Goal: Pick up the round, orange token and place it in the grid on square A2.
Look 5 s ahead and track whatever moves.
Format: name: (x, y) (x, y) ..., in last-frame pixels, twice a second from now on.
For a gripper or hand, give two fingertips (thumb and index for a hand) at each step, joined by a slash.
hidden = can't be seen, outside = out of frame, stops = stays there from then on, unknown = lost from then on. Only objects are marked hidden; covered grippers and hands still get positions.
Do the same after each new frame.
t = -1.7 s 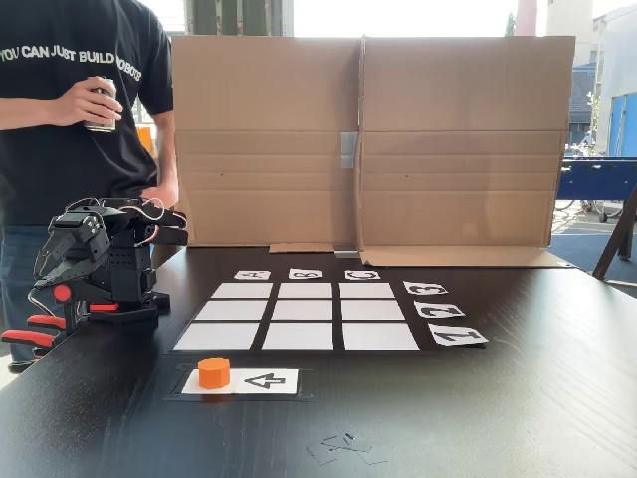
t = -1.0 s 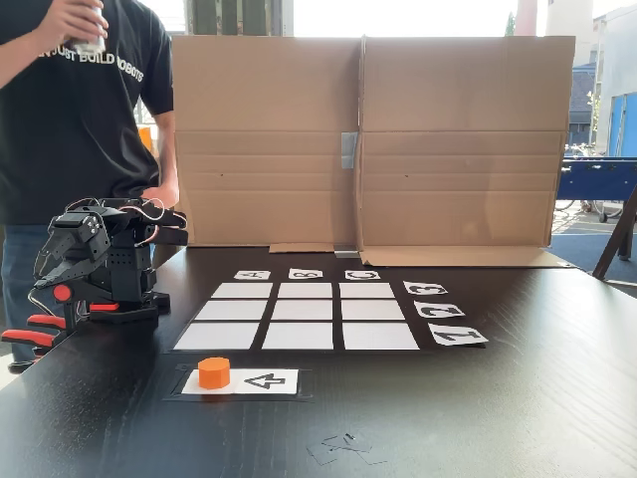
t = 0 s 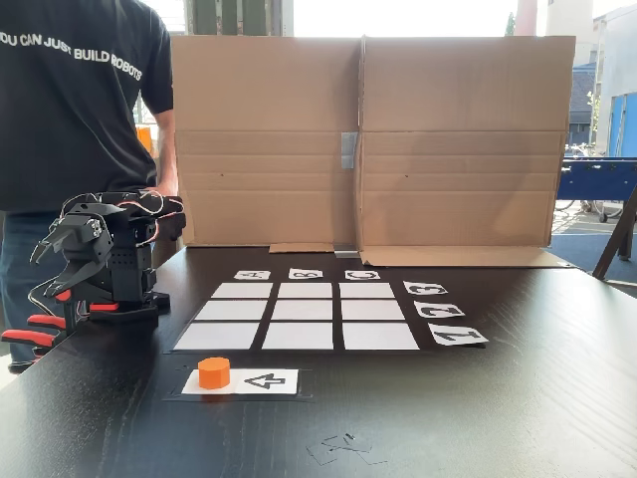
orange token: (214, 372) (214, 372) (214, 372) (214, 372) (214, 372) (214, 372) (214, 372) (214, 372) (211, 371) (205, 369) (208, 332)
gripper: (42, 297)/(32, 277) (62, 265)/(49, 244) (72, 246)/(55, 224) (82, 245)/(63, 225) (134, 273)/(137, 261) (163, 312)/(178, 317) (177, 340)/(199, 357) (184, 351)/(220, 370) (191, 363)/(235, 382) (196, 374)/(211, 380) (193, 376)/(206, 381)

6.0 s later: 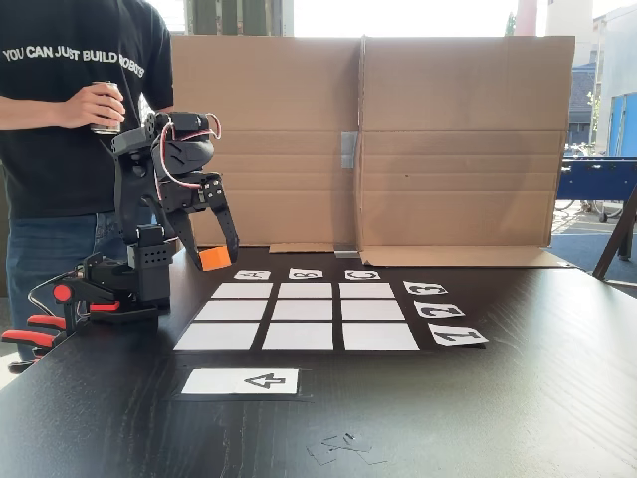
orange token: (215, 258) (236, 250) (241, 260) (235, 283) (231, 293) (230, 300) stops
gripper: (204, 271)/(222, 267) (229, 260)/(243, 256) (229, 273)/(241, 269) (223, 295)/(233, 291) (221, 305)/(230, 301) (217, 310)/(229, 304) (221, 310)/(237, 303) (277, 274)/(295, 260) (240, 180)/(251, 153) (51, 122)/(51, 120) (39, 227)/(39, 226)

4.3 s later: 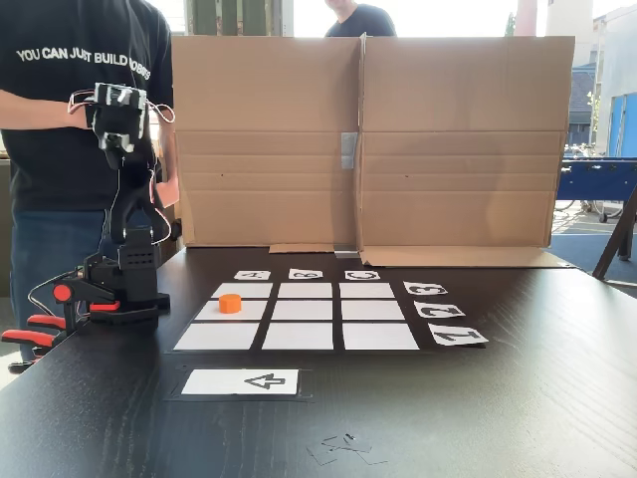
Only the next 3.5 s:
silver drink can: (115, 108) (108, 107) (86, 103) (79, 103) (80, 102) (85, 100) (95, 100) (97, 100)
human hand on the left: (116, 88)/(132, 100) (110, 85)/(125, 97) (88, 80)/(104, 93) (81, 79)/(97, 91) (82, 78)/(97, 90) (88, 77)/(103, 89) (98, 77)/(114, 90) (101, 78)/(117, 90)
human hand on the right: (150, 188)/(159, 209) (145, 188)/(154, 208) (126, 188)/(138, 208) (117, 189)/(130, 209) (117, 189)/(130, 209) (123, 189)/(136, 209) (130, 189)/(141, 209) (129, 188)/(141, 208)
gripper: (116, 139)/(118, 119) (25, 185)/(24, 185) (49, 275)/(49, 274) (51, 297)/(51, 297) stops

